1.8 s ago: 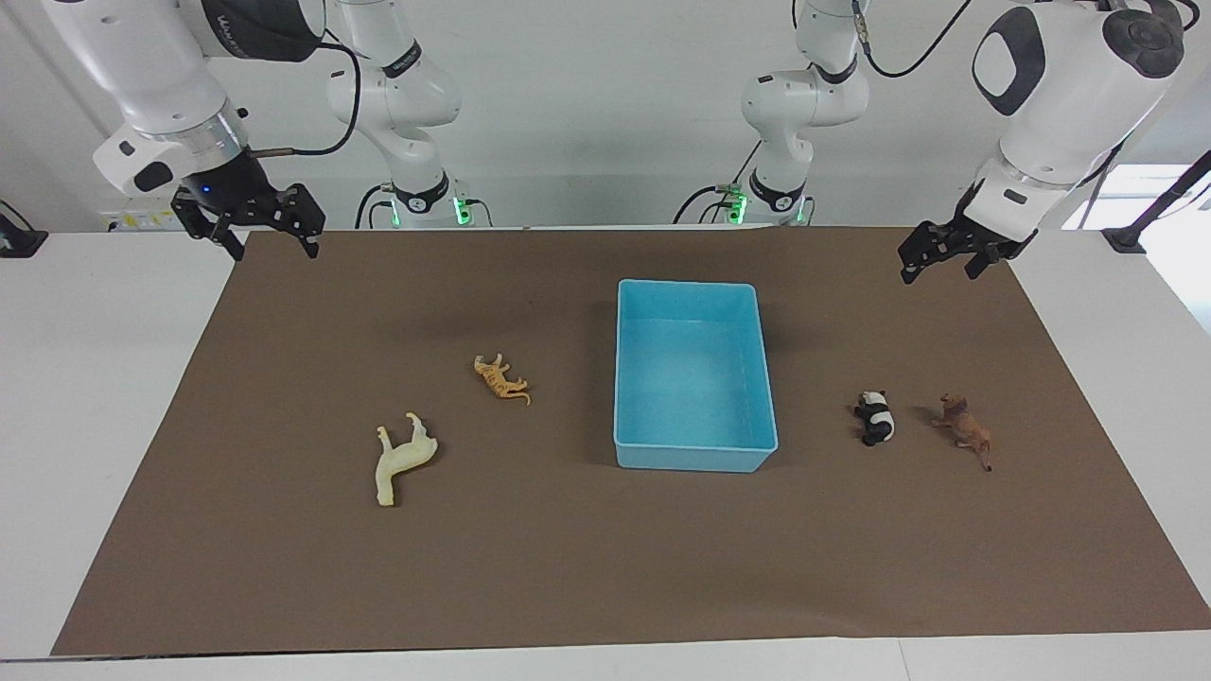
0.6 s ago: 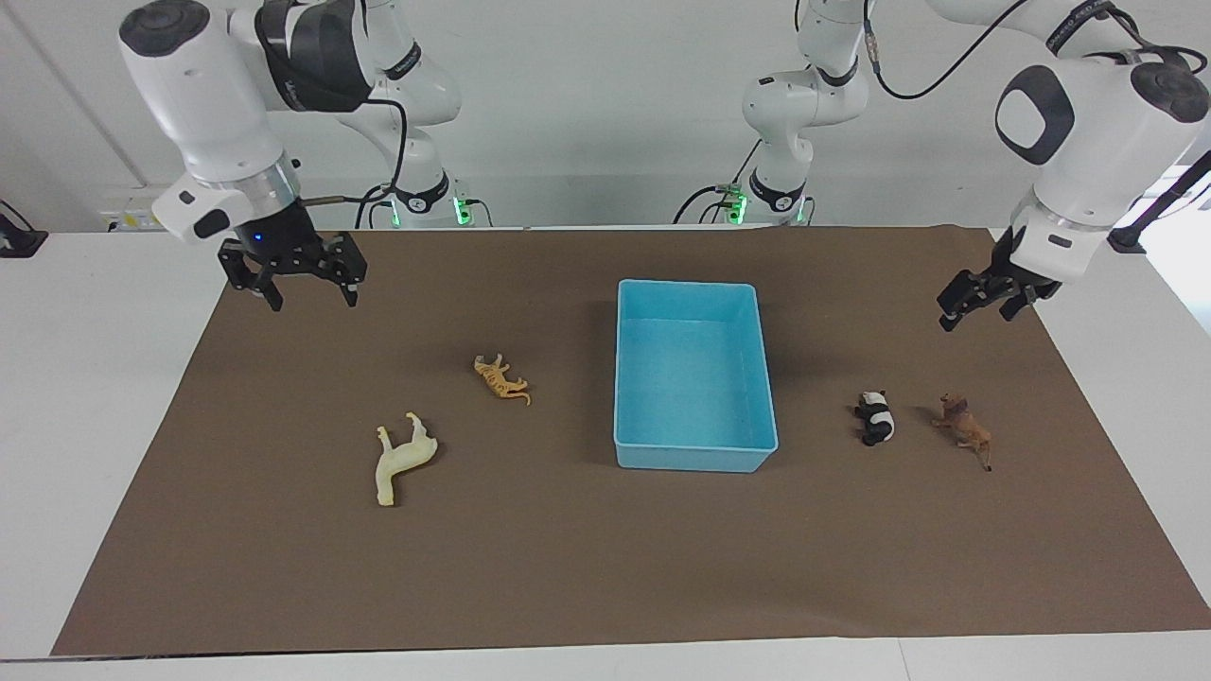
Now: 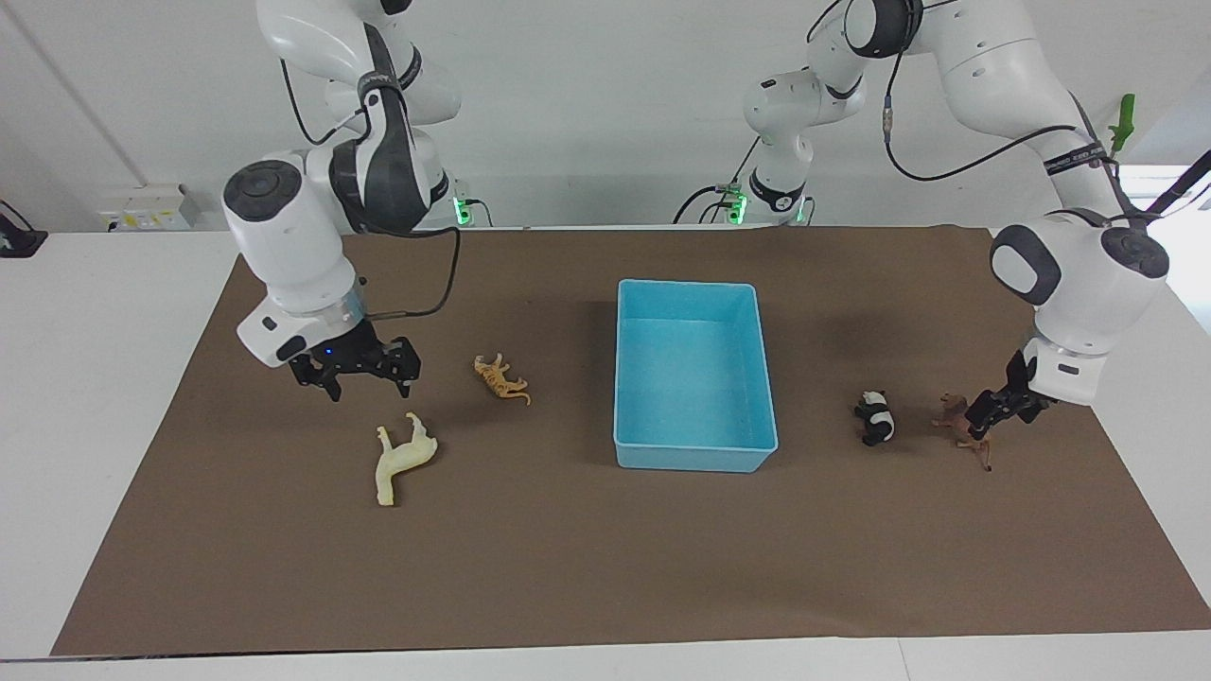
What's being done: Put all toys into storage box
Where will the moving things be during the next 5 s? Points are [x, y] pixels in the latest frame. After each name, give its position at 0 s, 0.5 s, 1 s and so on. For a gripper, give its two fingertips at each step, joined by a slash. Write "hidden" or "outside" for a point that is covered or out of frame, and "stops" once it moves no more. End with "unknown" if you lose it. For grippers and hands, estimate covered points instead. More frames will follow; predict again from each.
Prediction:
cream toy llama: [403, 458] [403, 458] [403, 458] [403, 458] [392, 462] [392, 462] [486, 424] [617, 353] [657, 357] [658, 346] [658, 346]
brown toy lion: [965, 426] [968, 425] [970, 421] [965, 388] [798, 366] [710, 360] [703, 362] [700, 361] [704, 357] stops
robot's left gripper: [979, 434]/[1024, 418] [944, 439]/[984, 423] [958, 431]/[972, 425] [949, 406]/[949, 406] [759, 376]/[759, 376] [690, 369]/[711, 355] [723, 367]/[764, 343] [865, 382]/[916, 375] [846, 415]/[899, 415] stops
robot's right gripper: [339, 397]/[403, 394] [382, 430]/[440, 424] [404, 438]/[458, 428] [402, 435]/[454, 427] [421, 435]/[430, 434] [398, 435]/[406, 434] [507, 405]/[516, 404] [651, 331]/[660, 331] [643, 300]/[675, 305] [440, 339]/[508, 341] [438, 385]/[494, 364]

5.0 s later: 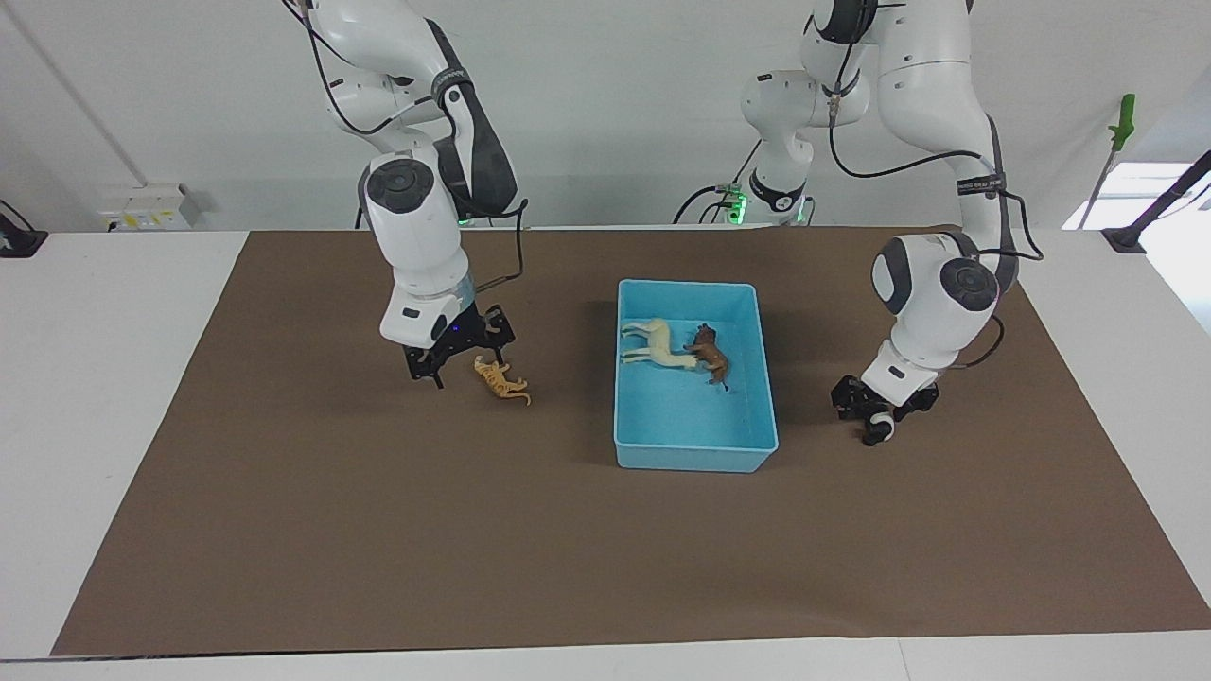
orange toy tiger: [500, 380] [500, 380] [500, 380] [501, 380] [505, 382] [514, 377] [660, 303] [702, 374] stops
toy panda: [876, 418] [871, 418] [881, 422] [815, 392] [679, 386] [664, 391] stops
robot's left gripper: [844, 417]/[895, 418] [848, 418]/[879, 419] [858, 419]/[888, 419] [780, 388]/[810, 380] [674, 356]/[719, 342] [795, 316]/[845, 298] [885, 259]/[938, 247] [884, 270]/[938, 259] [870, 266]/[927, 260] stops
robot's right gripper: [441, 385]/[496, 363] [460, 382]/[507, 356] [465, 391]/[510, 366] [484, 393]/[526, 368] [492, 392]/[511, 381] [498, 383]/[517, 376] [644, 313]/[666, 309] [608, 309]/[666, 306] [347, 310]/[417, 312] [258, 288]/[328, 291] [261, 284]/[328, 287]

